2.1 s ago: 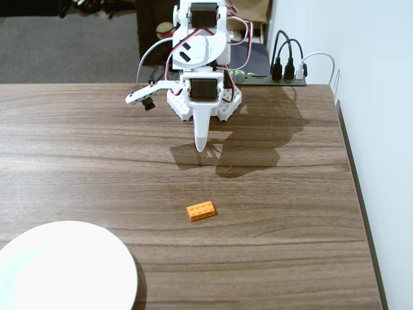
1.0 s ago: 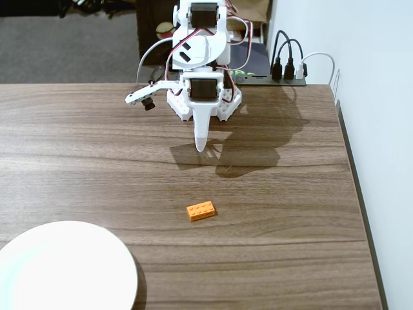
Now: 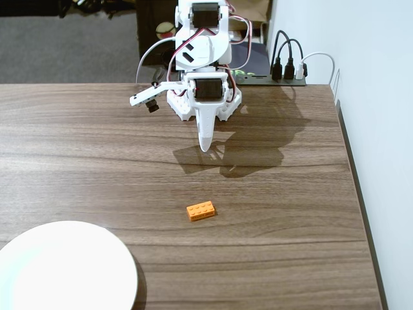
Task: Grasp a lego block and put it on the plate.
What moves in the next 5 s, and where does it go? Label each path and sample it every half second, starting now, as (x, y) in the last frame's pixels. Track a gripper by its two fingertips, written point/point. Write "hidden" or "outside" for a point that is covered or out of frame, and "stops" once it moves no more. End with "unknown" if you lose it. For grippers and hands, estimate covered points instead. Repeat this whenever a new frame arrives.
orange lego block: (201, 211) (201, 211) (201, 211) (201, 211) (201, 211) (201, 211) (201, 211) (198, 207) (127, 181) (50, 181) (56, 230)
gripper: (205, 151)/(205, 151) (202, 152)/(202, 152) (189, 160)/(189, 160) (172, 183)/(172, 183) (184, 194)/(184, 195) (194, 200)/(201, 213) (196, 208)/(200, 215) (194, 206)/(196, 210) (122, 182)/(124, 185) (45, 184)/(47, 187) (42, 233)/(44, 236)

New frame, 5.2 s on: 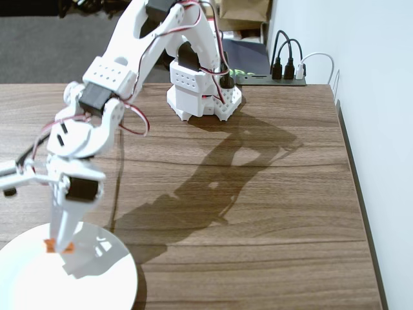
orange lego block: (59, 246) (69, 256) (77, 264) (85, 271) stops
gripper: (51, 248)/(54, 252) (75, 261)/(76, 265) (78, 265)/(80, 269) (81, 264)/(83, 272) (103, 218)/(103, 225) (156, 184)/(156, 185) (202, 178)/(202, 178) (205, 162)/(205, 162) (204, 152)/(204, 152) stops

